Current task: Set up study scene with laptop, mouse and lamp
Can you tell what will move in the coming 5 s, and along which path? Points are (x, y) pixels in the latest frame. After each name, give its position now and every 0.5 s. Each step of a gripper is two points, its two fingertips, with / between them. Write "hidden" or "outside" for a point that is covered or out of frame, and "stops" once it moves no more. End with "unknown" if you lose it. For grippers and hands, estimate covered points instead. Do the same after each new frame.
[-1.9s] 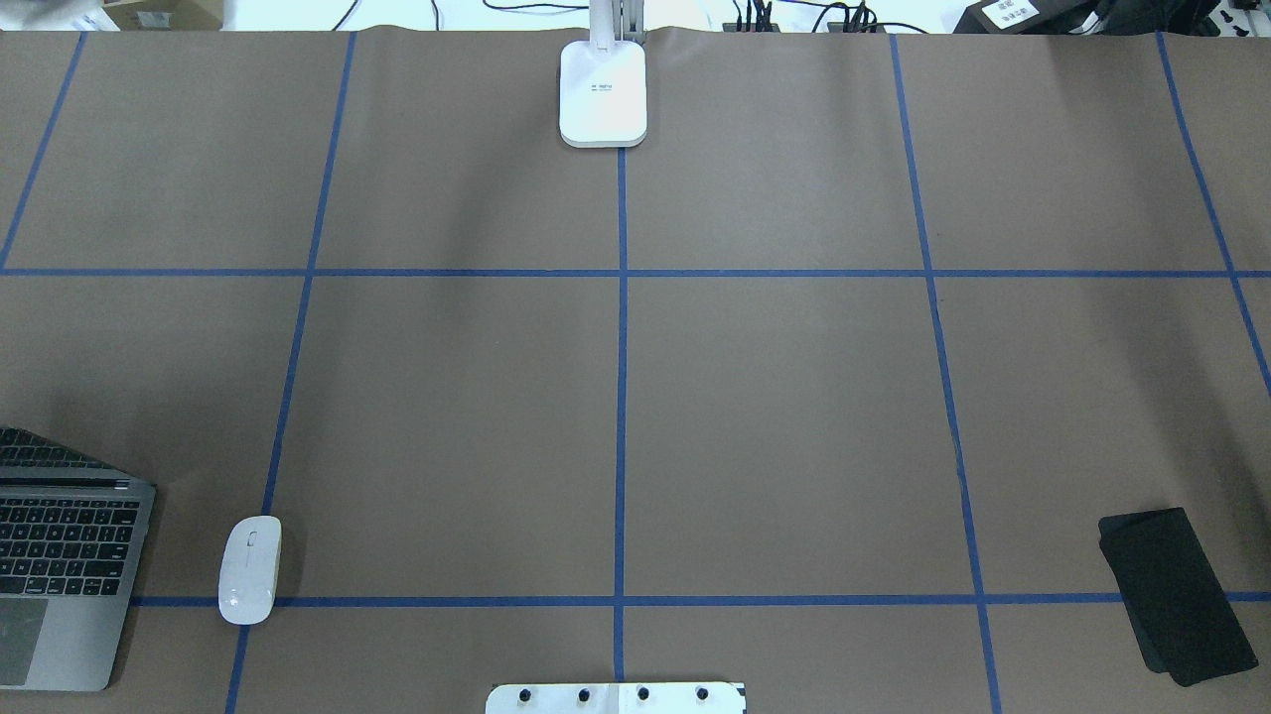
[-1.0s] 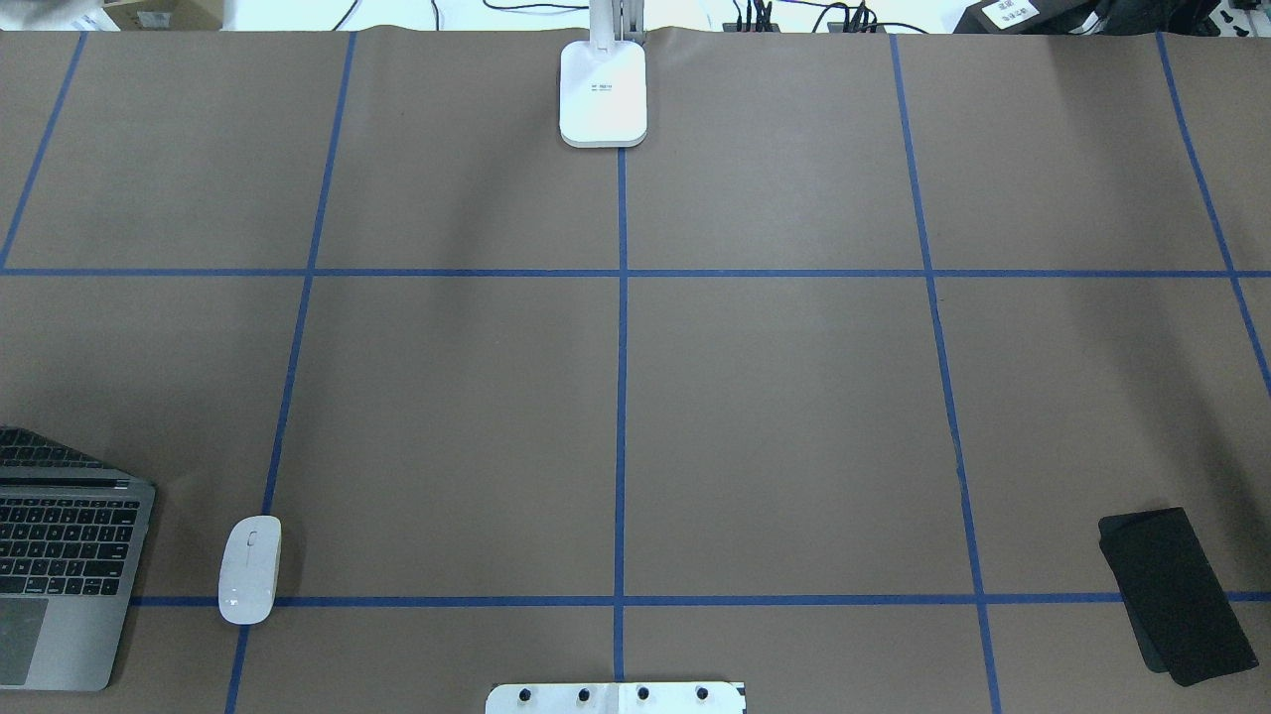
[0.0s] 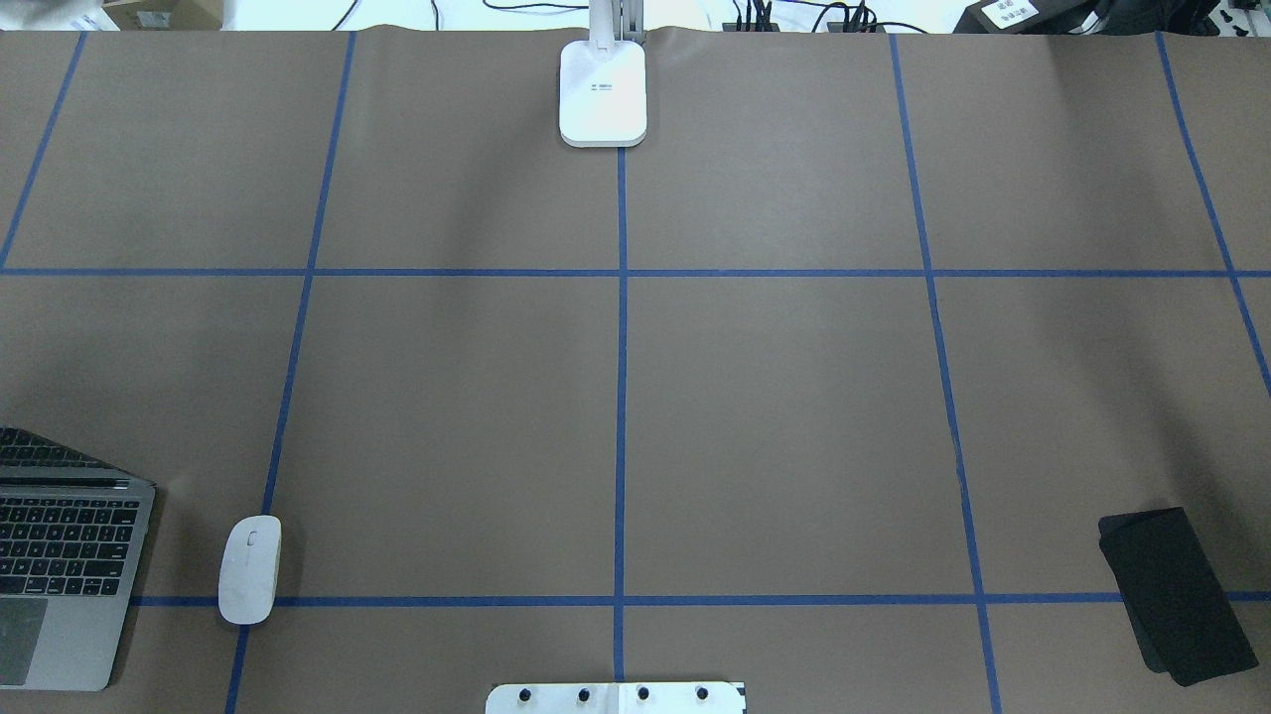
grey open laptop: (16, 559) (16, 559) (16, 559) (16, 559) (16, 559) (16, 559) (8, 571) (18, 556) (64, 530) (129, 493) (202, 427)
robot's left gripper: outside outside outside outside outside outside outside outside outside (7, 372)/(12, 366) (88, 294)/(93, 288)

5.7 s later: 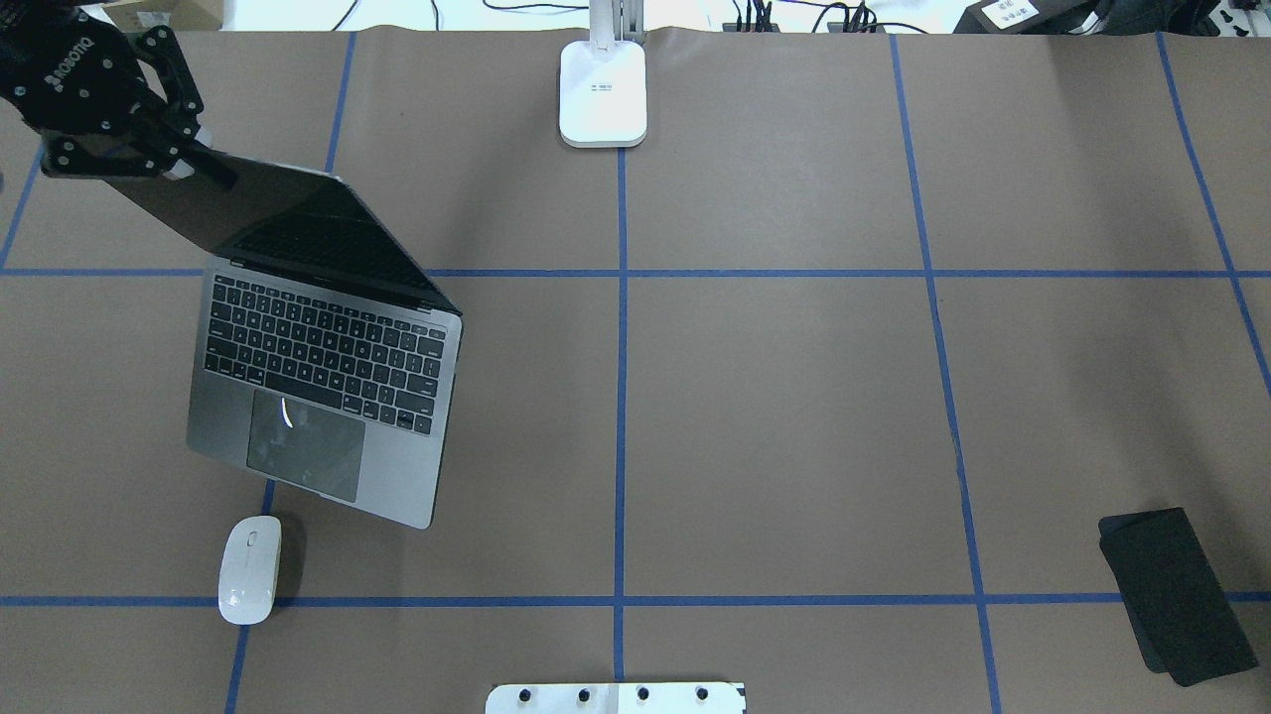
grey open laptop: (308, 333) (341, 279) (393, 267) (471, 258) (516, 245) (545, 231) (577, 221) (593, 215) (597, 205) (600, 194) (600, 186)
robot's left gripper: (228, 191)/(232, 185) (288, 136)/(291, 131) (382, 136)/(384, 131) (486, 150)/(488, 145) (533, 136)/(534, 131) (566, 127)/(566, 122) (599, 122)/(599, 117) (614, 123)/(614, 118) (617, 114)/(618, 110) (620, 106)/(620, 101) (603, 123)/(609, 73)

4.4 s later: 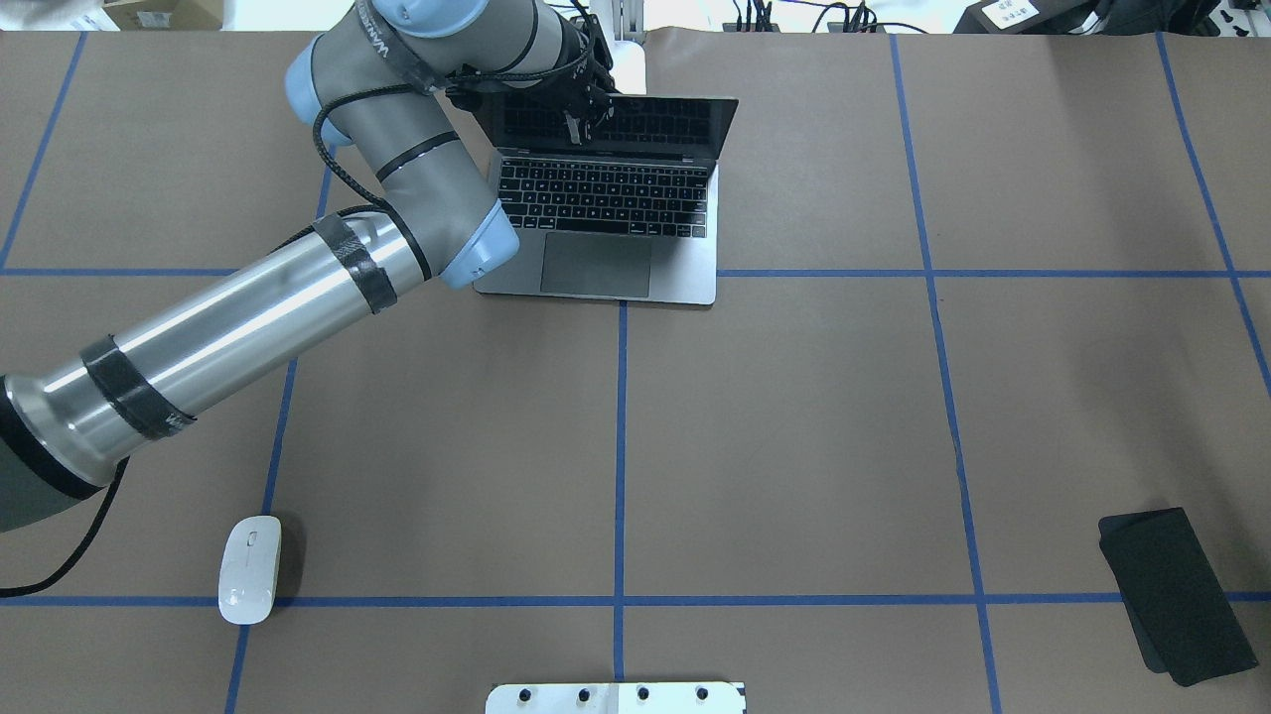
robot's left gripper: (619, 107)/(620, 102) (615, 111)/(618, 83) (566, 136)/(575, 54) (462, 171)/(479, 82) (338, 152)/(367, 59) (200, 201)/(242, 127) (47, 276)/(102, 226) outside outside outside outside
robot's right gripper: outside outside outside outside outside outside (1265, 441)/outside (1231, 469)/outside (1167, 531)/(1224, 529) (1163, 561)/(1221, 554) (1165, 575)/(1224, 566)

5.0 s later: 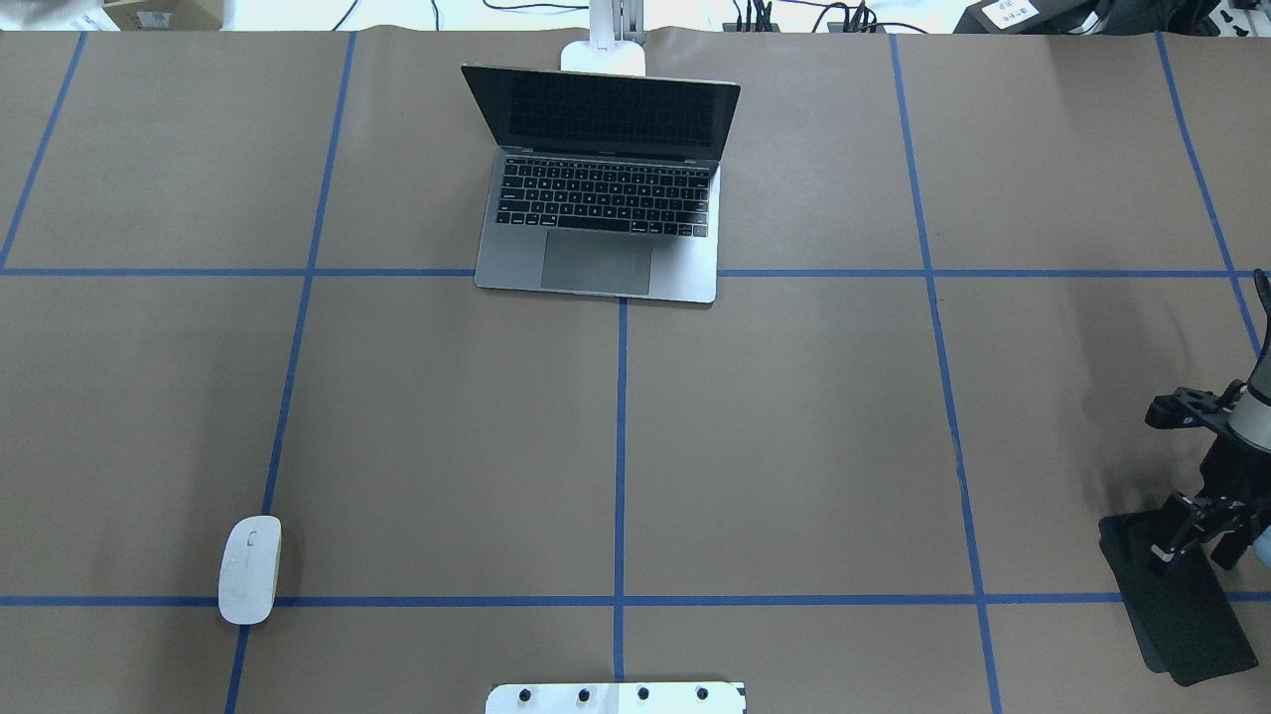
black mouse pad: (1178, 595) (1168, 602) (1156, 597) (1144, 591) (1140, 510) (1137, 428) (1116, 313) (1088, 249) (990, 237) (910, 229) (891, 217)
robot's right gripper: (1164, 575)/(1224, 566) (1164, 581)/(1208, 576) (1181, 580)/(1183, 580) (1171, 569)/(1172, 568) (1175, 524)/(1176, 524) (1167, 421)/(1169, 421) (1141, 293)/(1143, 293) (1111, 221)/(1113, 220) (990, 214)/(991, 214) (922, 210)/(924, 210) (907, 198)/(909, 198)

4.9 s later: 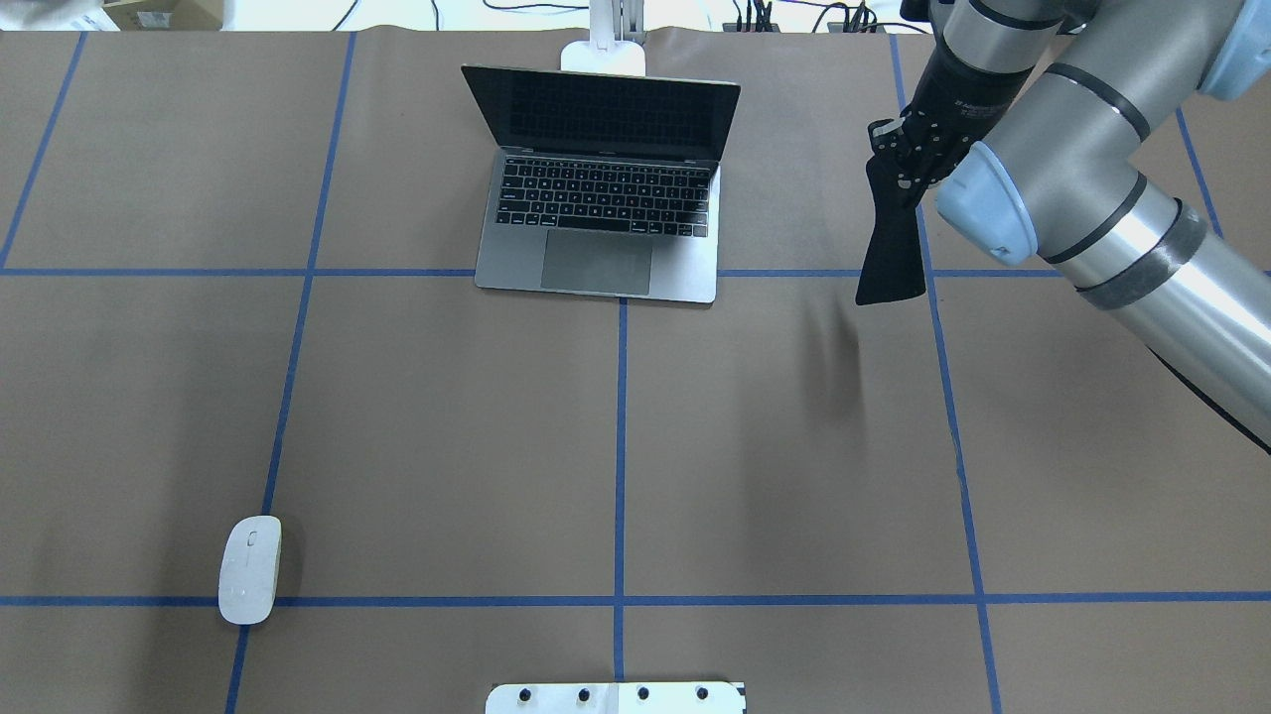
black mouse pad: (894, 222) (879, 205) (853, 218) (836, 276) stops
robot's left gripper: outside outside outside outside outside outside outside (7, 335)/(90, 303) (94, 366)/(181, 338) (167, 431)/(254, 411) (205, 487)/(291, 478)
robot's right gripper: (910, 202)/(911, 202) (900, 175)/(901, 175) (897, 170)/(900, 170) (873, 166)/(924, 168) (874, 165)/(959, 166) (996, 227)/(1078, 216) (1114, 279)/(1195, 259) (1213, 327)/outside (1251, 348)/outside outside outside

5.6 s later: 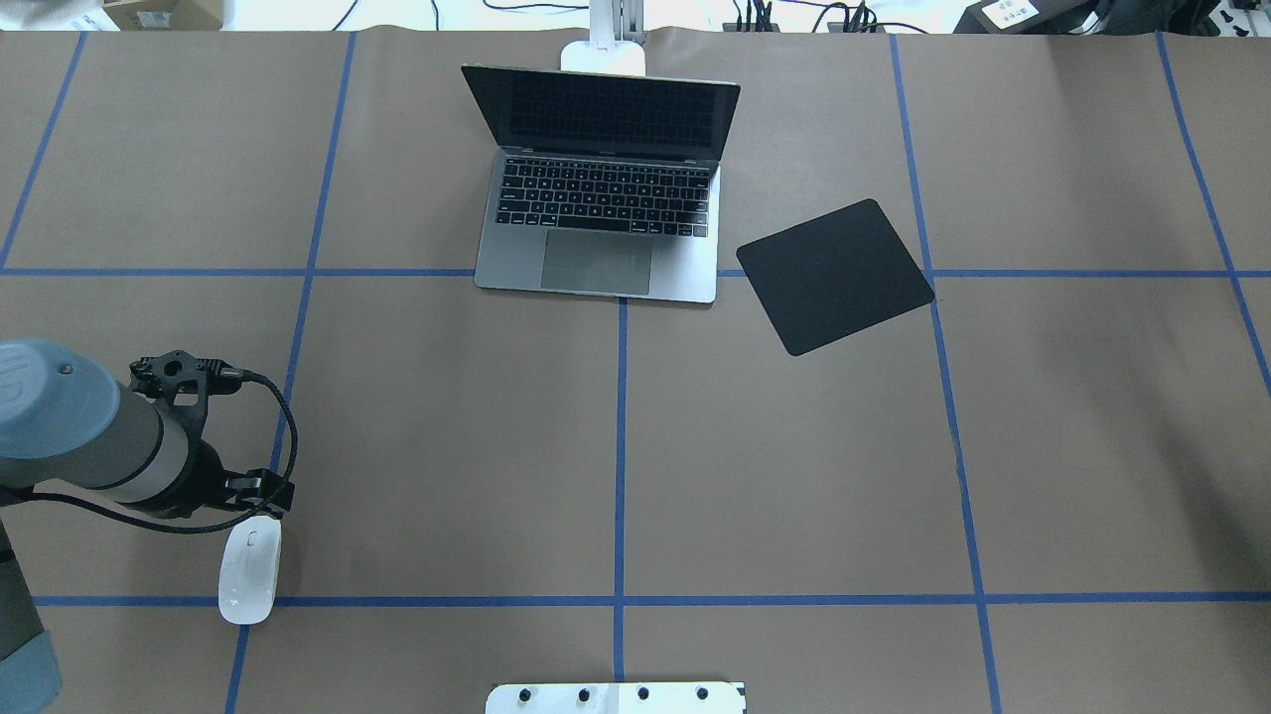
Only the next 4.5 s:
white computer mouse: (250, 569) (250, 569) (250, 569) (249, 570) (247, 571) (242, 571) (238, 571) (248, 571) (315, 549) (379, 516)
robot's left gripper: (198, 507)/(281, 508) (197, 513)/(277, 515) (203, 530)/(282, 528) (208, 559)/(287, 556) (202, 571)/(280, 569) (210, 571)/(274, 569) (216, 571)/(270, 570) (225, 572)/(277, 571) (290, 557)/(341, 556) (383, 499)/(436, 494)

